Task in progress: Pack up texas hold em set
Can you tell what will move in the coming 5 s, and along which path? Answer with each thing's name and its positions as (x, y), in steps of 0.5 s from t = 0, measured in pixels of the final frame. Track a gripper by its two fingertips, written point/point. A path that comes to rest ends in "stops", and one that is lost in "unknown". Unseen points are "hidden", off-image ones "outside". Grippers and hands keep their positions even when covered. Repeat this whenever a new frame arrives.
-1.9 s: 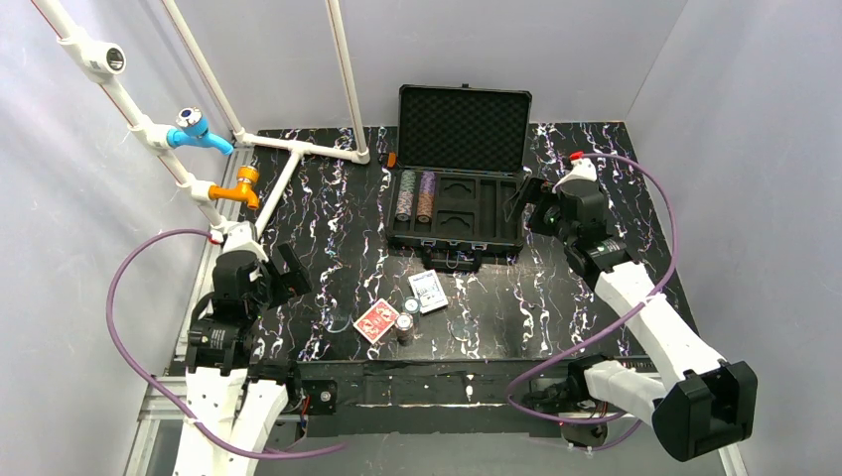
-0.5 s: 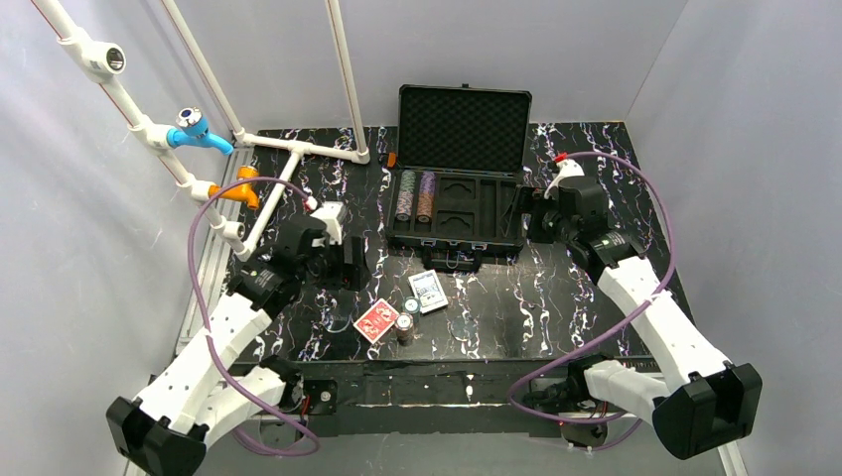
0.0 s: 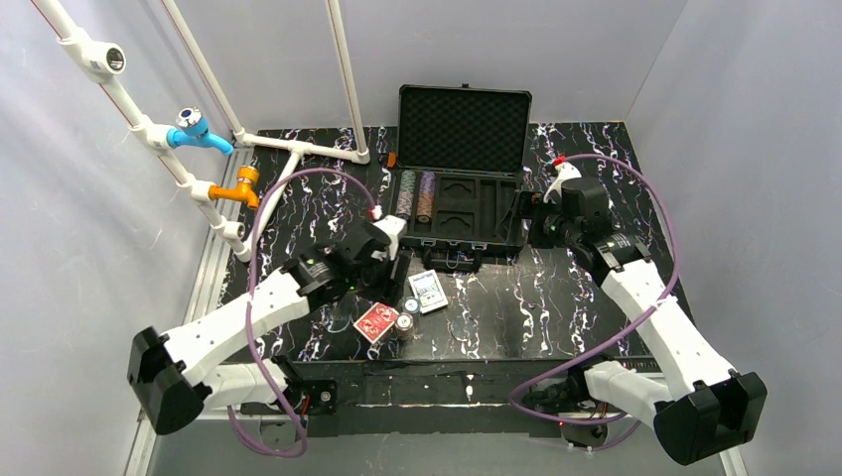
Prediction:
green poker chip stack: (412, 310) hidden hidden hidden hidden hidden hidden (422, 282) (429, 271) (436, 261) (438, 255)
left gripper: (396, 302)/(409, 256) (412, 314)/(432, 275) (414, 317)/(435, 283) (414, 316)/(433, 288) (413, 316)/(430, 292) (411, 315)/(423, 302) (414, 304)/(426, 293) (417, 286)/(430, 275) (422, 275)/(433, 264) (428, 263)/(437, 252) (430, 258)/(438, 246)
right gripper: (504, 241)/(516, 192) (503, 246)/(514, 196) (505, 250)/(516, 200) (506, 252)/(516, 202) (507, 255)/(516, 204) (506, 256)/(515, 205) (500, 263)/(508, 213) (495, 273)/(504, 224) (476, 279)/(488, 235) (457, 286)/(472, 247) (444, 288)/(459, 255)

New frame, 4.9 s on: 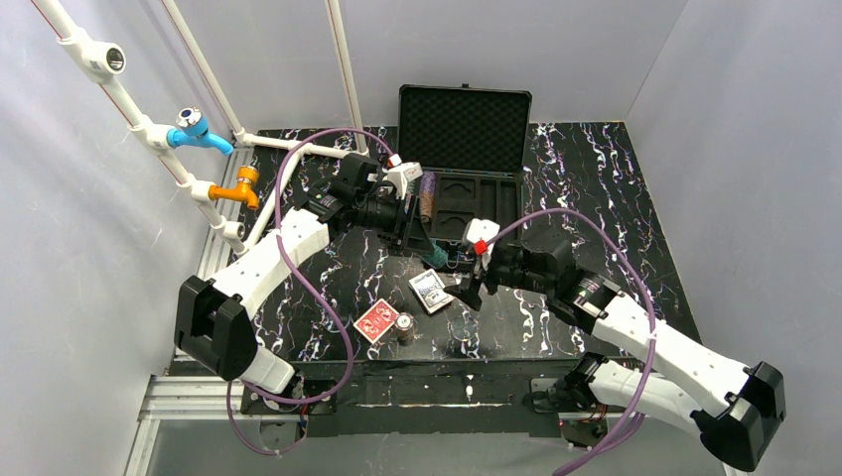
green poker chip stack: (438, 255) (437, 256) (436, 256) (435, 256) (434, 255) (433, 271) (461, 252) hidden hidden hidden (489, 199)
left gripper: (430, 258)/(438, 246) (429, 259)/(437, 247) (429, 259)/(437, 247) (428, 259)/(436, 247) (427, 260)/(436, 246) (418, 264)/(438, 243) (412, 261)/(432, 242) (405, 258)/(423, 232) (398, 256)/(415, 219) stops
right gripper: (446, 291)/(462, 255) (437, 282)/(453, 255) (433, 273)/(447, 253) (430, 267)/(443, 252) (429, 263)/(441, 252) (428, 278)/(440, 266) (455, 258)/(469, 249) (469, 233)/(483, 227) (477, 209)/(492, 205) (481, 200)/(496, 199) (481, 201)/(497, 201)

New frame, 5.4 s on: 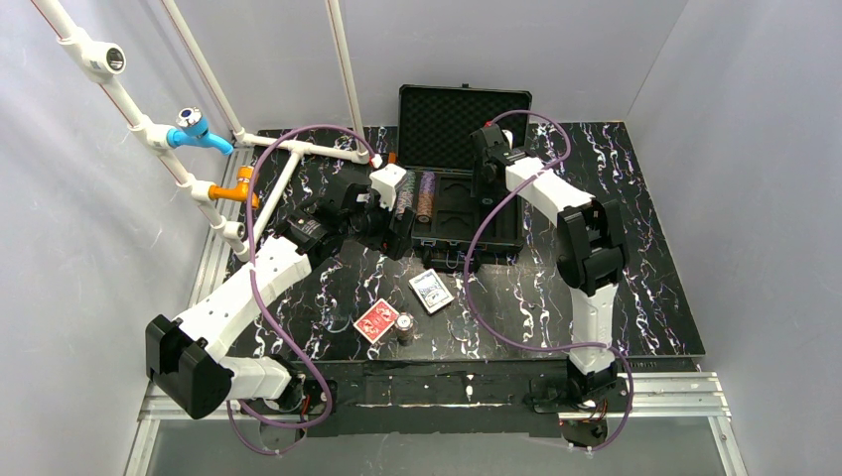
right gripper: (479, 200)/(495, 200) (478, 190)/(499, 191) (488, 203)/(506, 203) (487, 203)/(504, 203) (481, 198)/(500, 198) (479, 192)/(500, 193) (476, 213)/(497, 213) (471, 224)/(492, 223) (474, 229)/(492, 226) stops

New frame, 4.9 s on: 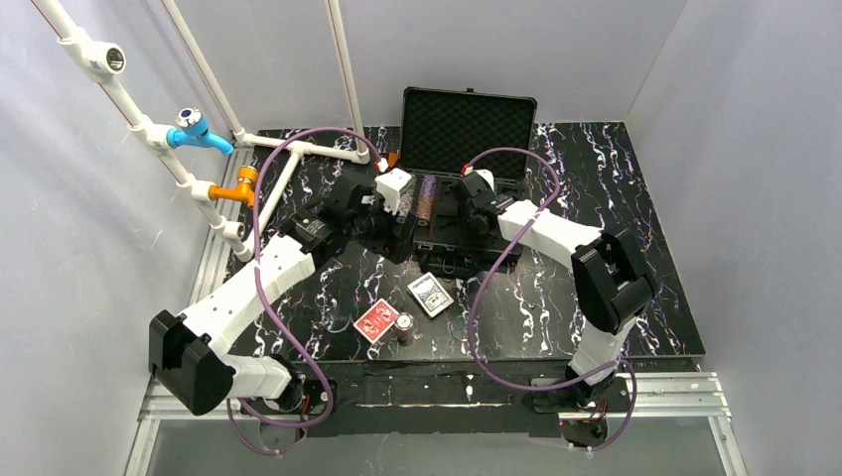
red-brown poker chip stack: (405, 329) (405, 329) (405, 329) (405, 329) (405, 329) (405, 329) (405, 329) (406, 328) (410, 320) (406, 282) (419, 272)
left gripper: (400, 262)/(417, 221) (406, 277)/(430, 239) (404, 312)/(429, 274) (408, 335)/(434, 295) (409, 337)/(437, 299) (409, 338)/(438, 302) (408, 339)/(434, 306) (404, 335)/(417, 322) (406, 325)/(419, 313) (399, 285)/(412, 276) (410, 272)/(421, 262)
right gripper: (471, 237)/(488, 233) (467, 224)/(489, 224) (477, 231)/(477, 190) (488, 237)/(488, 193) (489, 239)/(489, 195) (490, 241)/(490, 196) (491, 242)/(491, 198) (494, 247)/(494, 202) (497, 259)/(497, 212) (490, 263)/(490, 216) (471, 280)/(476, 239)

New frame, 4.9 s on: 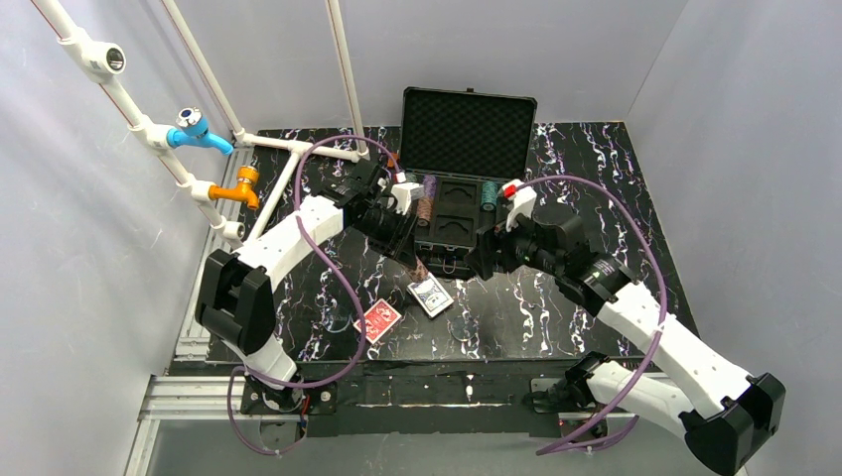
red-brown poker chip stack: (418, 271) (424, 276) (425, 276) (425, 276) (425, 276) (425, 276) (425, 277) (418, 283) (420, 288) (435, 277) hidden
left gripper: (409, 271)/(421, 262) (415, 276)/(425, 265) (416, 276)/(425, 266) (416, 277)/(425, 267) (416, 277)/(425, 267) (416, 277)/(425, 267) (415, 278)/(425, 266) (408, 280)/(426, 258) (396, 270)/(414, 258) (385, 261)/(398, 230) (378, 256)/(389, 214)
right gripper: (475, 277)/(478, 237) (448, 297)/(462, 258) (432, 302)/(448, 266) (425, 296)/(442, 267) (420, 292)/(437, 268) (417, 289)/(434, 270) (419, 284)/(431, 273) (413, 289)/(425, 278) (414, 295)/(426, 281) (430, 284)/(442, 271) (438, 269)/(451, 258)

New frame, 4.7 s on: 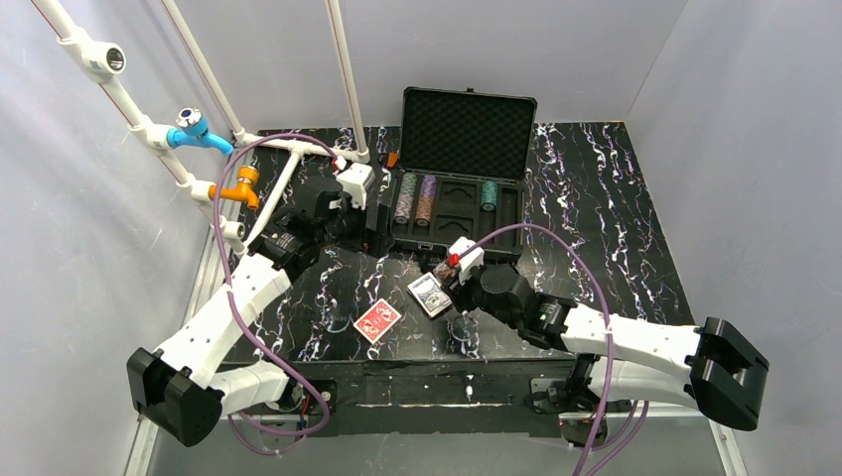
red-brown poker chip stack: (442, 272) hidden hidden hidden hidden hidden (487, 227) hidden hidden hidden hidden
right gripper: (437, 279)/(449, 267) (439, 261)/(453, 251) (450, 242)/(465, 236) (471, 235)/(487, 231) (477, 230)/(495, 228) (476, 227)/(496, 226) (475, 223)/(498, 223) (478, 227)/(500, 227) (483, 234)/(502, 233) stops

